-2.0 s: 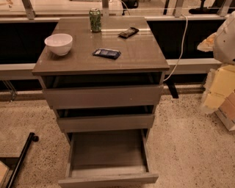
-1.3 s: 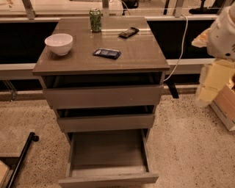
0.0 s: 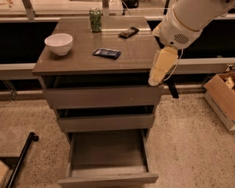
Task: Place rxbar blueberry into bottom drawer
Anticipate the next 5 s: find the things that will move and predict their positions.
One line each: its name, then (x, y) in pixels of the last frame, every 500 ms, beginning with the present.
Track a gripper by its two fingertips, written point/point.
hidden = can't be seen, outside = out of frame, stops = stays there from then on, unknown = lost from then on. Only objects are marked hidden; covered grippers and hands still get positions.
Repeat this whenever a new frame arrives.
robot gripper with yellow fingers: (153, 83)/(153, 33) (129, 72)/(132, 29) (120, 63)/(124, 25) (114, 64)/(122, 33) (108, 59)/(118, 36) (102, 57)/(113, 38) (97, 57)/(108, 40) (97, 59)/(105, 45) (99, 58)/(104, 47) (101, 56)/(104, 49) (102, 55)/(104, 49)

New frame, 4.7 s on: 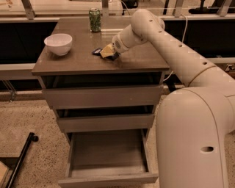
robot gripper with yellow fingers: (102, 55)/(104, 49) (102, 55)/(104, 49) (102, 55)/(105, 50) (101, 56)/(105, 49) (99, 57)/(104, 48) (96, 60)/(104, 45) (96, 62)/(106, 43) (100, 62)/(109, 43) (103, 62)/(110, 45) (106, 60)/(111, 47) (109, 58)/(112, 50)

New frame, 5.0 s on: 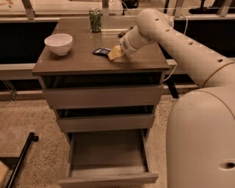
blue rxbar blueberry bar: (106, 53) (107, 53) (105, 49) (103, 40) (107, 32) (117, 35) (127, 63) (132, 96) (133, 121) (129, 127) (124, 133)
robot gripper with yellow fingers: (109, 58)/(112, 50) (111, 57)/(112, 51) (109, 53)/(110, 47) (106, 43)/(107, 38) (111, 35)/(112, 29) (121, 38)/(121, 32) (132, 66)/(131, 61) (138, 100)/(137, 95) (140, 123)/(140, 119) (136, 129)/(135, 125) (131, 135)/(131, 131)

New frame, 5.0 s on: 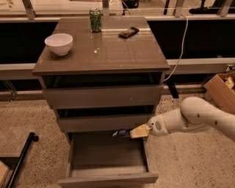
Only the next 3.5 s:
blue rxbar blueberry bar: (124, 133) (119, 141) (114, 149) (114, 149) (112, 149) (111, 151) (110, 153) (107, 156)
robot gripper with yellow fingers: (131, 135)/(131, 131) (126, 143)/(126, 140) (121, 151)/(121, 148) (120, 151)/(120, 148) (118, 152)/(119, 149) (117, 153)/(117, 151) (114, 155)/(115, 153) (111, 157)/(112, 154)

